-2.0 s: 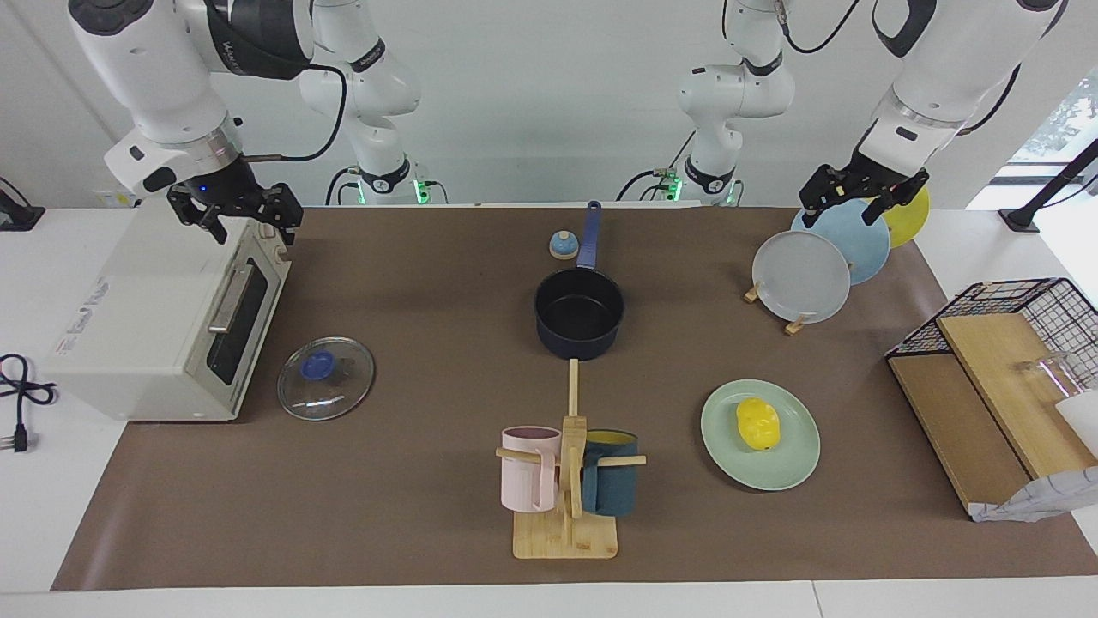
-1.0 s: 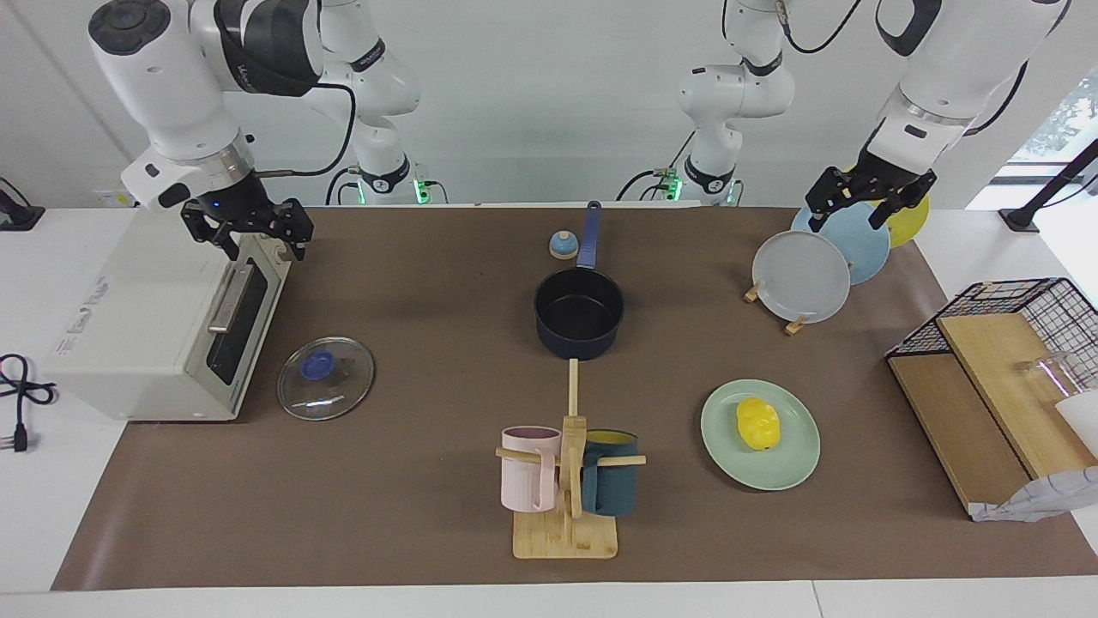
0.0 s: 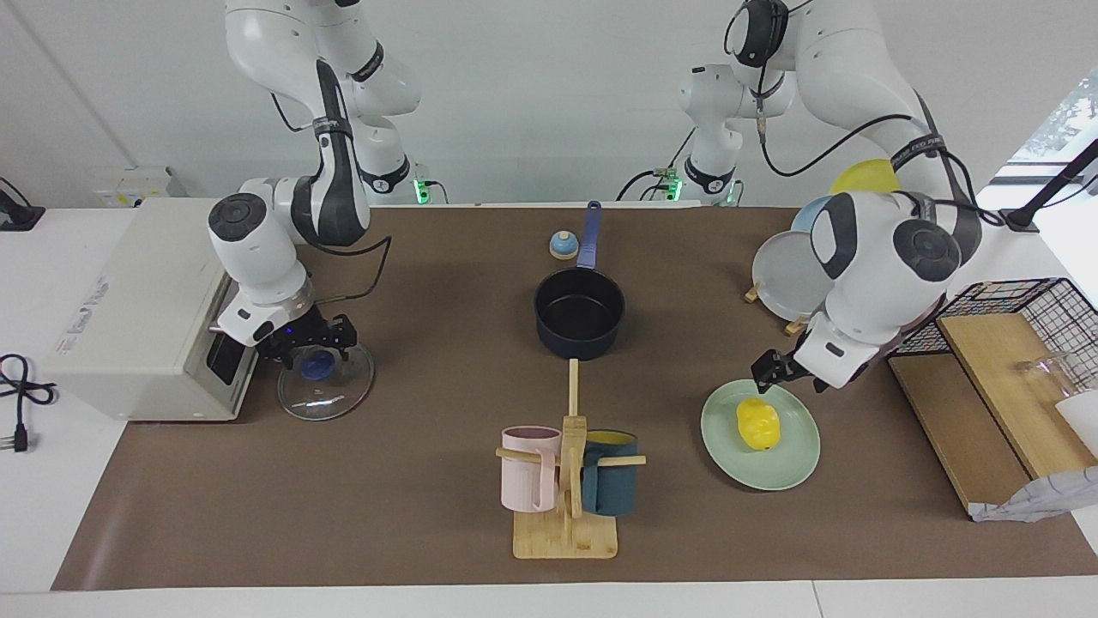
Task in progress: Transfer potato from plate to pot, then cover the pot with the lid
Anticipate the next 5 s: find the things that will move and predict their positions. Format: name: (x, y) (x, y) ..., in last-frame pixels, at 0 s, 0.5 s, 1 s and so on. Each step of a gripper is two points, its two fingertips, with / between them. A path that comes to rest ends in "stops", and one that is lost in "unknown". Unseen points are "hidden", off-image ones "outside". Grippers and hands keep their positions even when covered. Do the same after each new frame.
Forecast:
yellow potato: (757, 422) (758, 424) (761, 426) (766, 424) (767, 422) (734, 333) (630, 293) (594, 291) (582, 303) stops
glass lid with blue knob: (326, 378) (326, 378) (326, 377) (325, 374) (316, 360) (296, 303) (329, 275) (338, 267) (338, 265) (351, 266) (370, 268)
robot's left gripper: (765, 388)/(817, 387) (754, 429)/(803, 427) (747, 433)/(795, 431) (750, 434)/(784, 435) (753, 429)/(786, 430) (711, 331)/(748, 332) (596, 285)/(630, 287) (574, 301)/(603, 304) (563, 310)/(592, 312) (560, 314)/(588, 316) (554, 308)/(598, 312)
robot's right gripper: (292, 366)/(343, 358) (295, 372)/(344, 362) (298, 373)/(341, 363) (302, 371)/(336, 363) (291, 355)/(327, 346) (265, 295)/(307, 284) (311, 268)/(353, 257) (308, 257)/(350, 247) stops

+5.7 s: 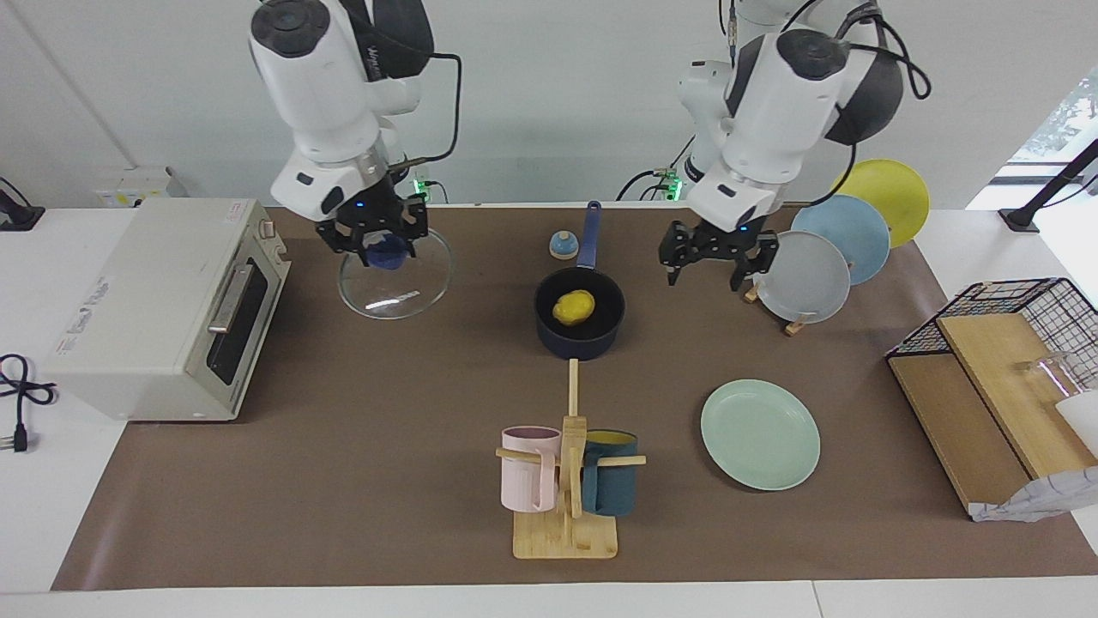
glass lid with blue knob: (395, 271) (551, 281) (570, 288) (576, 297) stops
robot's left gripper: (676, 283)/(733, 287) (806, 276)/(863, 276) (804, 262)/(862, 262) (800, 250)/(857, 251) (799, 244)/(856, 245) (803, 235)/(860, 235) stops
robot's right gripper: (368, 262)/(409, 254) (536, 268)/(571, 264) (551, 275)/(584, 270) (557, 289)/(589, 284) (568, 293)/(599, 287) (564, 297)/(595, 292) (562, 297)/(596, 292) (513, 277)/(567, 275) (331, 249)/(396, 251) (250, 262)/(314, 259) (263, 247)/(327, 242)

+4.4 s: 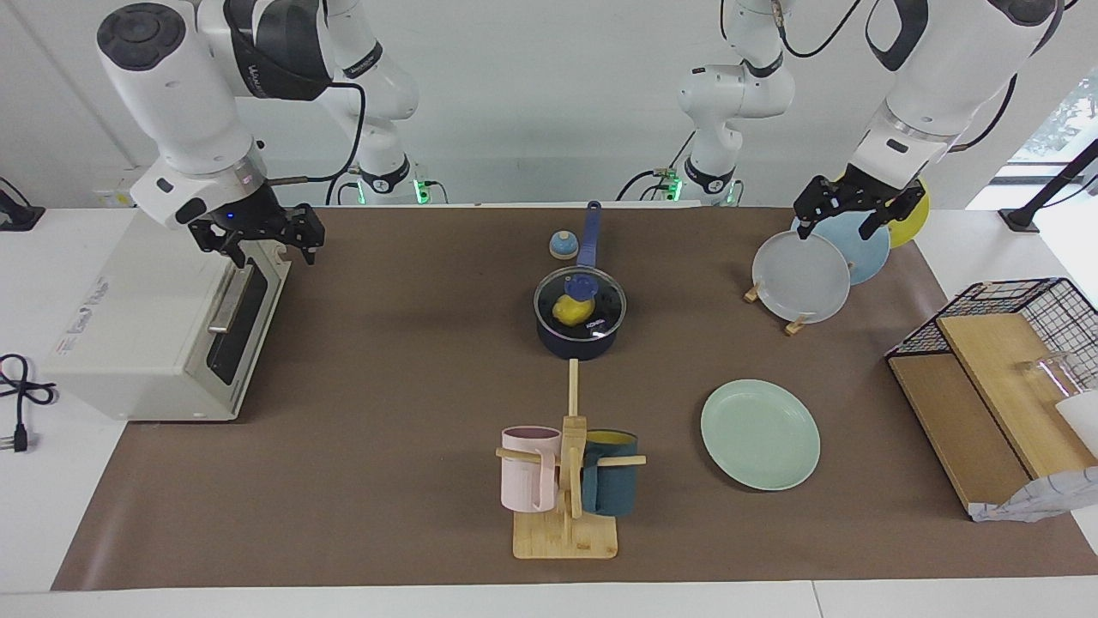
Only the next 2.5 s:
robot's right gripper: (244, 262)/(308, 260) (267, 247)/(331, 243) (244, 232)/(308, 230) (229, 223)/(293, 224) (219, 224)/(282, 226) (218, 224)/(281, 226)

